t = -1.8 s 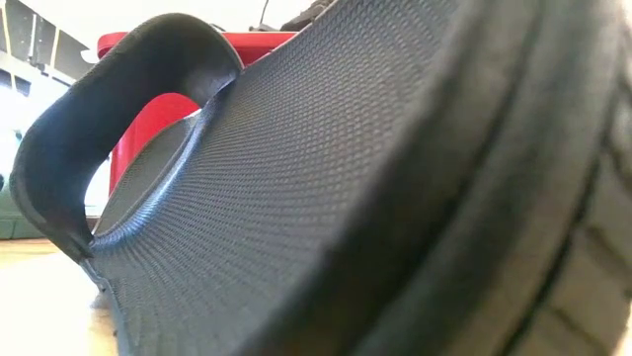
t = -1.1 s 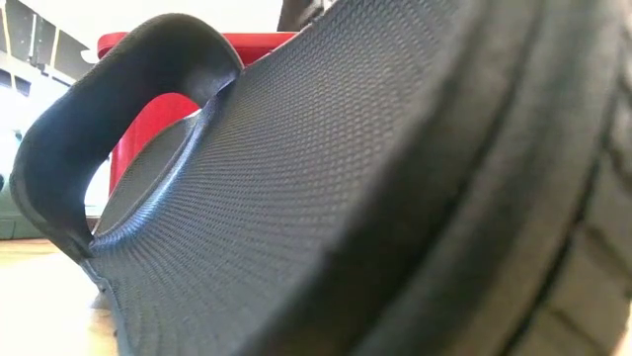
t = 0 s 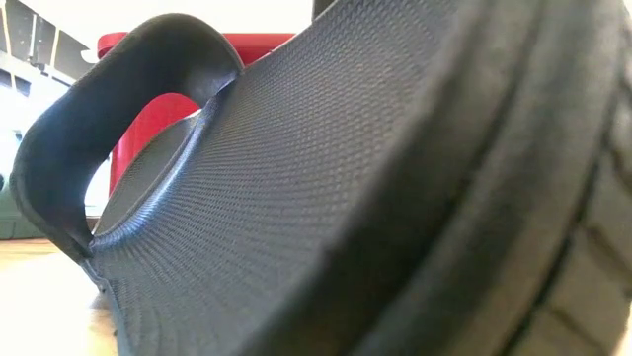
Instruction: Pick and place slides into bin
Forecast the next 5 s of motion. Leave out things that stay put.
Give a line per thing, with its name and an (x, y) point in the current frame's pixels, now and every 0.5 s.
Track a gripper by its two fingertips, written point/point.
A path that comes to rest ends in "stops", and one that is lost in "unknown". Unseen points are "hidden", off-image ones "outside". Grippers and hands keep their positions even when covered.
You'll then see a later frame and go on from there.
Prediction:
black slide sandal: (316, 188) (316, 188) (316, 194) (249, 195) (182, 197) (128, 198) stops
right gripper: outside (346, 158)/(370, 158) (360, 163)/(380, 163) outside outside outside outside outside (330, 153)/(346, 153) (305, 187)/(324, 187) (301, 189)/(329, 189)

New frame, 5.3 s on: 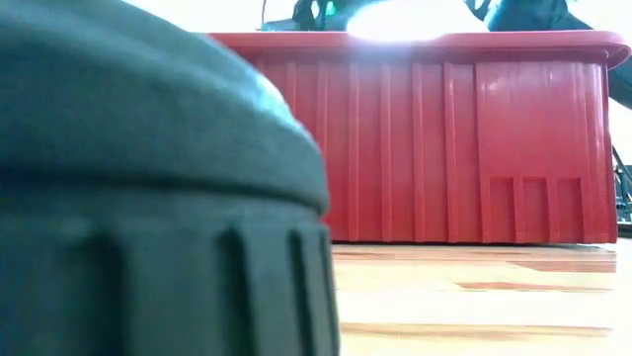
black slide sandal: (128, 198) (104, 237) (92, 250) (93, 245) (92, 242) (89, 242) (89, 242) (89, 242) (89, 233) (101, 161) (163, 10)
left gripper: outside outside (16, 109)/(36, 109) (53, 134)/(65, 131) (81, 157)/(90, 152) (85, 163)/(99, 159) (78, 144)/(109, 152) (71, 126)/(118, 146) (74, 187)/(99, 179) (83, 162)/(102, 156) outside
right gripper: (316, 163)/(346, 163) (358, 81)/(372, 81) (379, 40)/(386, 40) (382, 36)/(389, 36) stops

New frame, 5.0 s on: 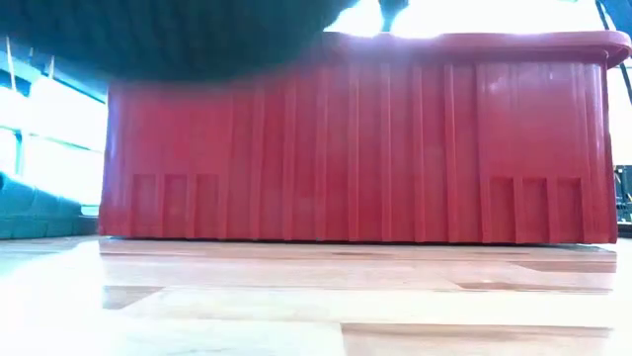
left gripper: outside outside outside (247, 117)/(261, 117) (250, 146)/(271, 146) (237, 94)/(272, 94) outside outside outside outside outside

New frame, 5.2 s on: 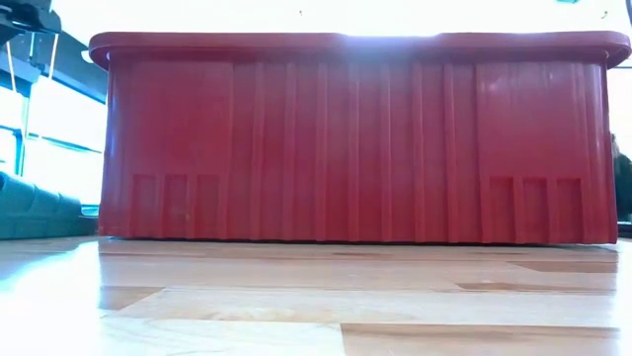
left gripper: outside outside outside outside outside outside outside outside (243, 124)/(257, 124) (245, 130)/(269, 130) outside

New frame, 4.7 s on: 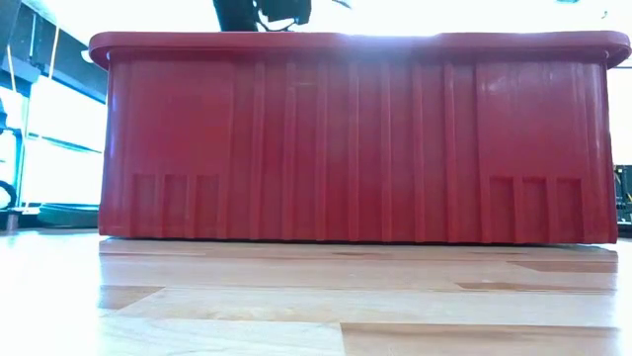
left gripper: (247, 133)/(276, 133) outside outside outside outside (95, 91)/(101, 86) (83, 121)/(90, 117) (118, 129)/(126, 126) (115, 158)/(124, 156) (118, 174)/(133, 172) (128, 179)/(143, 177)

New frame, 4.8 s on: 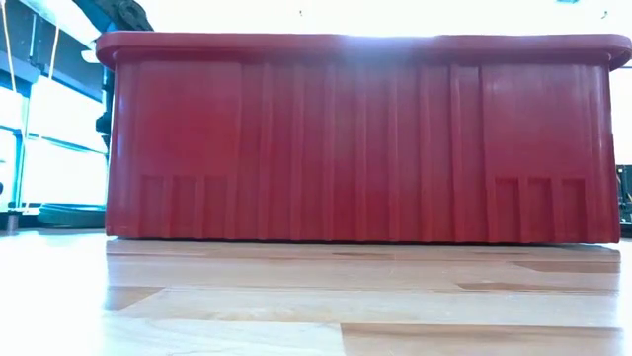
green slide sandal: (99, 214) (99, 214) (99, 214) (102, 214) (104, 214) (108, 214) (116, 214) (126, 209) (111, 213) (122, 189) (131, 139)
left gripper: (124, 178)/(140, 176) (132, 180)/(148, 178) (122, 194)/(138, 192) (123, 198)/(139, 196) (124, 202)/(140, 200) (126, 205)/(141, 203) (132, 204)/(144, 202) (140, 198)/(150, 196) (122, 208)/(132, 206) (138, 189)/(148, 186) (140, 134)/(149, 131)

